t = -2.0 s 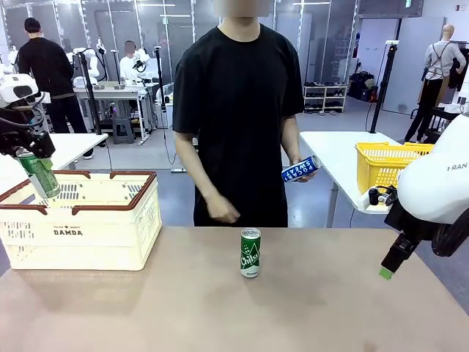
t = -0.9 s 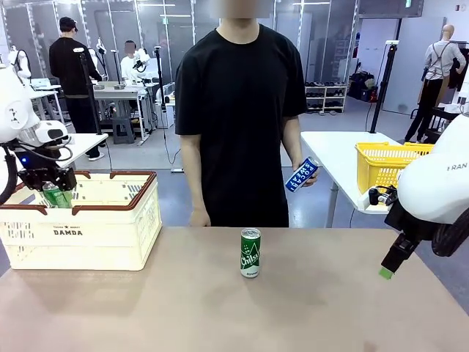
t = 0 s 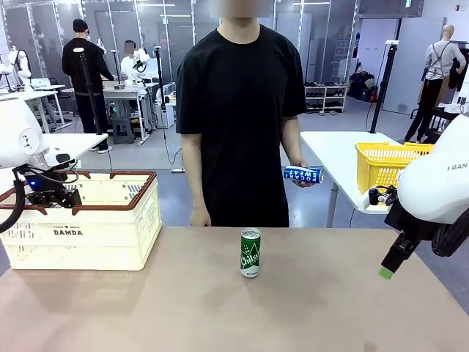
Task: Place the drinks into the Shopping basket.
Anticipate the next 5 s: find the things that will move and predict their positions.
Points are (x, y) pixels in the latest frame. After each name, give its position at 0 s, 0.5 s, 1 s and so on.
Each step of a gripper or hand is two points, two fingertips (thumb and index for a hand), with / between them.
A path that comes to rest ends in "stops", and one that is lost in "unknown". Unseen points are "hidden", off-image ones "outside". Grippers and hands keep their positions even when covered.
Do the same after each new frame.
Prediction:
green Chilsung cider can: (64, 224) (66, 234) stops
hand on the right: (304, 166)/(308, 186) (311, 164)/(303, 184) stops
robot's left gripper: (73, 219)/(56, 219) (75, 225)/(59, 225) (75, 229)/(59, 228) (78, 227)/(55, 226) (77, 222)/(51, 220) (70, 201)/(43, 198) (66, 184)/(38, 181) (66, 184)/(38, 181) (72, 175)/(48, 170) (52, 170)/(39, 155) (11, 231)/(21, 206)

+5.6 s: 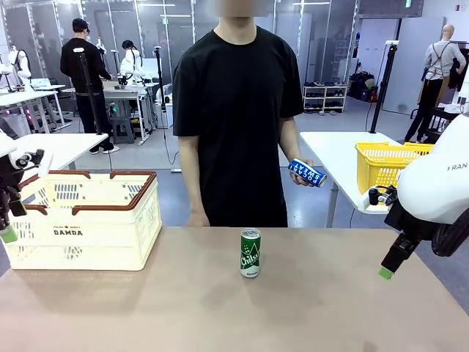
blue Pocari Sweat can: (308, 173) (308, 174) (314, 190) (327, 225) (349, 277) stops
blue Pocari Sweat can: hidden hidden hidden hidden hidden hidden hidden hidden hidden (390, 146) (289, 159)
hand on the left: (208, 227)/(202, 233) (208, 227)/(202, 233) (206, 227)/(199, 233) (201, 226)/(195, 231) (200, 222)/(195, 225) (221, 222)/(215, 226) (241, 222)/(235, 227) (254, 221)/(248, 227) (238, 218)/(233, 223) (231, 211)/(225, 216) (256, 187)/(253, 195)
hand on the right: (313, 164)/(305, 185) (313, 164)/(305, 185) (317, 183)/(319, 197) (326, 222)/(343, 223) (341, 269)/(367, 264) (335, 227)/(353, 225) (328, 185)/(340, 186) (338, 154)/(346, 156) (399, 155)/(417, 153) (385, 136)/(400, 131) (290, 147)/(300, 157)
robot's left gripper: (9, 242)/(21, 216) (66, 221)/(80, 197) (154, 209)/(170, 187) (207, 222)/(223, 203) (212, 227)/(228, 209) (158, 223)/(177, 204) (145, 235)/(163, 214) (179, 223)/(196, 203) (226, 224)/(242, 205) (230, 226)/(245, 207) (232, 226)/(247, 207)

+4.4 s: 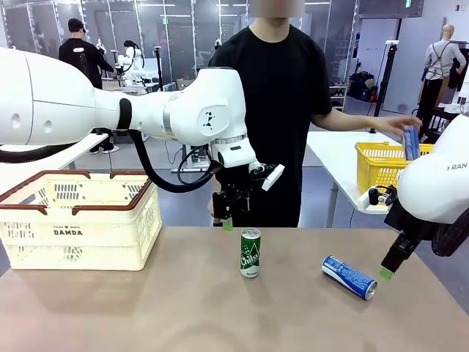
green Chilsung cider can: (251, 253) (251, 253) (251, 253) (251, 253) (251, 253) (251, 253) (251, 253) (250, 250) (243, 205) (229, 183) (215, 168)
blue Pocari Sweat can: (411, 143) (305, 157) (243, 174) (209, 200) (185, 216) (179, 221) (188, 221) (203, 220) (219, 220) (231, 220) (241, 220)
hand on the left: (224, 215)/(218, 219) (259, 194)/(254, 202) (239, 183)/(237, 192) (209, 208)/(202, 215) (183, 220)/(176, 225) (177, 223)/(171, 228) (186, 224)/(179, 229) (202, 224)/(195, 228) (219, 224)/(212, 229) (230, 224)/(223, 228) (240, 224)/(233, 227)
hand on the right: (404, 134)/(420, 125) (308, 144)/(319, 155) (257, 164)/(265, 172) (262, 186)/(266, 192) (262, 193)/(265, 201) (262, 195)/(265, 203) (264, 192)/(267, 200) (274, 186)/(277, 192) (289, 190)/(292, 195) (302, 195)/(304, 200) (313, 199)/(316, 205)
robot's left gripper: (230, 226)/(246, 208) (230, 226)/(246, 207) (238, 234)/(254, 215) (245, 244)/(260, 226) (245, 250)/(260, 232) (246, 250)/(257, 237) (251, 248)/(255, 244) (247, 249)/(256, 239) (244, 207)/(252, 198) (217, 164)/(223, 154) (212, 165)/(219, 155)

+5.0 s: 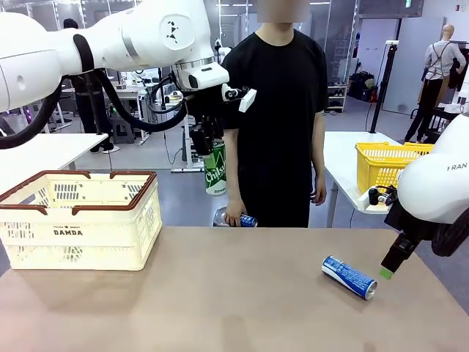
green Chilsung cider can: (215, 168) (206, 168) (161, 157) (114, 160) (83, 169) (79, 174) (89, 185) (95, 199) (94, 213) (90, 228) (86, 236)
blue Pocari Sweat can: (241, 220) (237, 219) (224, 215) (212, 213) (203, 213) (193, 213) (187, 212) (183, 213) (180, 214) stops
hand on the left: (240, 224)/(233, 227) (235, 223)/(229, 227) (221, 219)/(214, 220) (208, 217)/(202, 217) (198, 217)/(192, 217) (189, 218)/(182, 218) (182, 218)/(176, 218) (178, 220)/(172, 220) (174, 221)/(169, 221) stops
hand on the right: (313, 199)/(316, 205) (314, 201)/(317, 207) (304, 204)/(307, 210) (293, 206)/(296, 211) (283, 204)/(286, 209) (272, 202)/(275, 208) (265, 202)/(268, 207) (261, 202)/(264, 207) (258, 202)/(261, 207) stops
robot's left gripper: (212, 165)/(219, 155) (205, 166)/(212, 157) (163, 151)/(168, 143) (113, 156)/(115, 147) (75, 170)/(76, 161) (77, 172)/(77, 163) (87, 183)/(87, 175) (98, 197)/(95, 190) (95, 207)/(91, 200) (90, 217)/(85, 210) (87, 222)/(82, 215)

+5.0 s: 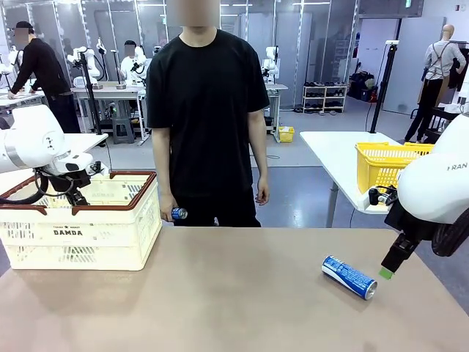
robot's left gripper: (87, 222)/(82, 215) (88, 224)/(83, 217) (90, 224)/(84, 216) (90, 224)/(83, 213) (87, 212)/(80, 201) (83, 194)/(76, 182) (81, 190)/(75, 177) (81, 190)/(75, 177) (80, 181)/(80, 165) (39, 187)/(52, 165) (22, 225)/(49, 200)

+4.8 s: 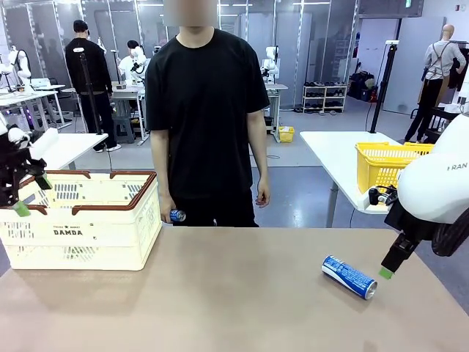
blue Pocari Sweat can: (350, 277) (350, 277) (350, 277) (350, 277) (350, 277) (350, 277) (351, 276) (353, 274) (348, 270) (328, 260) (309, 256)
robot's left gripper: (25, 215)/(47, 190) (20, 231)/(52, 208) (16, 229)/(48, 205) stops
robot's right gripper: (401, 256)/(384, 276) (400, 256)/(383, 275) (370, 248)/(355, 264) (362, 248)/(347, 263) (362, 260)/(347, 273) (356, 271)/(340, 283) (353, 275)/(340, 284) (351, 277)/(344, 281) (352, 273)/(341, 281) (332, 254)/(321, 264) (296, 260)/(286, 273)

